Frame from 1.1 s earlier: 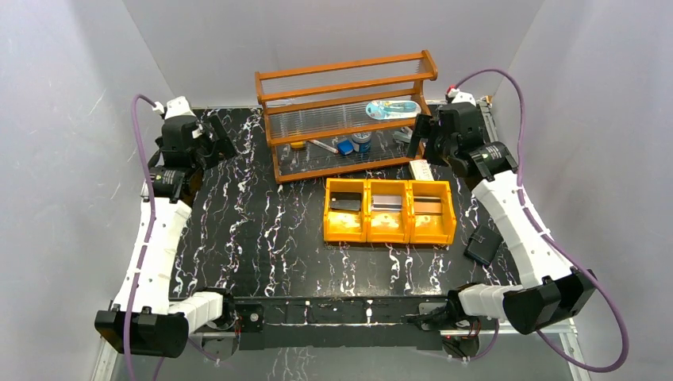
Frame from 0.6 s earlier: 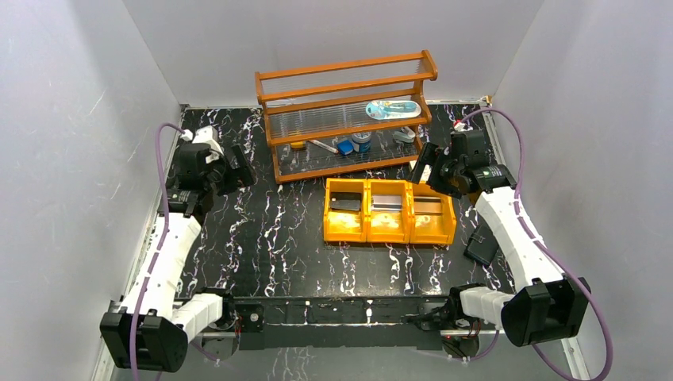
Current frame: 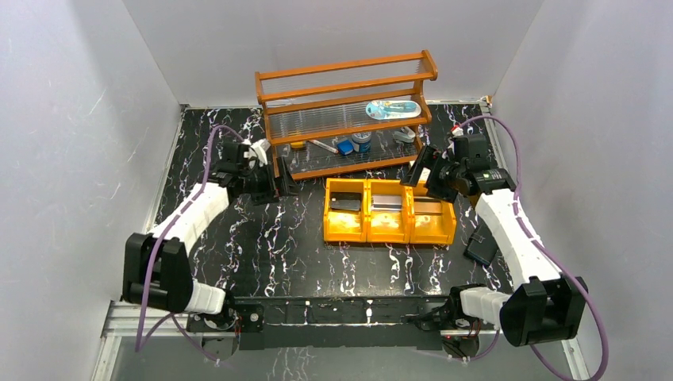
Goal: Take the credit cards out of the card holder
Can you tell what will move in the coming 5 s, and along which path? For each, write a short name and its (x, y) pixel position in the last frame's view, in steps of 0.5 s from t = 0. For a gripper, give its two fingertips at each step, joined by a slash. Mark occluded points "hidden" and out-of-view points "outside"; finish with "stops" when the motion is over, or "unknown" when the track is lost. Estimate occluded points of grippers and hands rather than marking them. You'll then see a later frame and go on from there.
orange wooden rack with small items: (346, 117) (345, 114) (345, 110) (344, 106) (344, 102) stops
yellow three-compartment bin: (389, 212) (389, 212) (389, 212) (389, 212) (389, 212) (388, 212) (386, 212) (362, 206) (338, 199) (330, 197) (330, 197)
robot's left gripper: (279, 199)/(302, 192) (294, 194)/(316, 187) (293, 185)/(315, 181) (296, 182)/(318, 179) (295, 172)/(317, 171) (291, 194)/(312, 192) (283, 198)/(305, 196) (277, 204)/(300, 202) (265, 208)/(291, 205) (259, 209)/(286, 205) (260, 209)/(287, 205)
robot's right gripper: (402, 182)/(426, 193) (402, 164)/(427, 175) (406, 161)/(432, 169) (407, 157)/(429, 163) (406, 153)/(427, 159) (435, 158)/(462, 170) (424, 199)/(448, 212) (394, 191)/(415, 205) (369, 175)/(392, 186) (462, 183)/(486, 203) (480, 220)/(502, 239)

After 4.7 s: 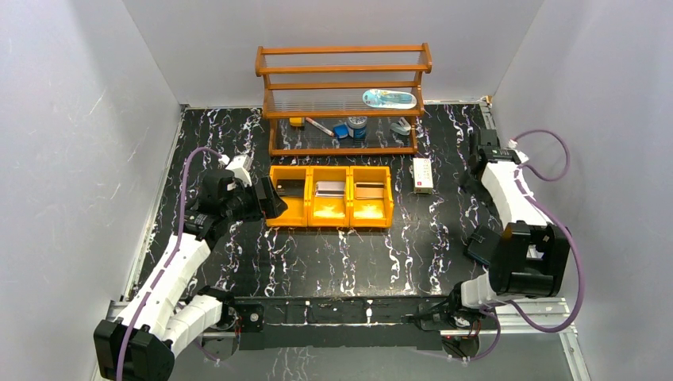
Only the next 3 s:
black card holder: (483, 245) (476, 246) (470, 246) (449, 244) (430, 242) (416, 248) (383, 262)
robot's right gripper: (469, 193)/(492, 212) (480, 223)/(501, 242) (472, 229)/(489, 246) (428, 225)/(448, 238) (421, 218)/(446, 233) (407, 235)/(427, 246) (359, 252)/(382, 258)

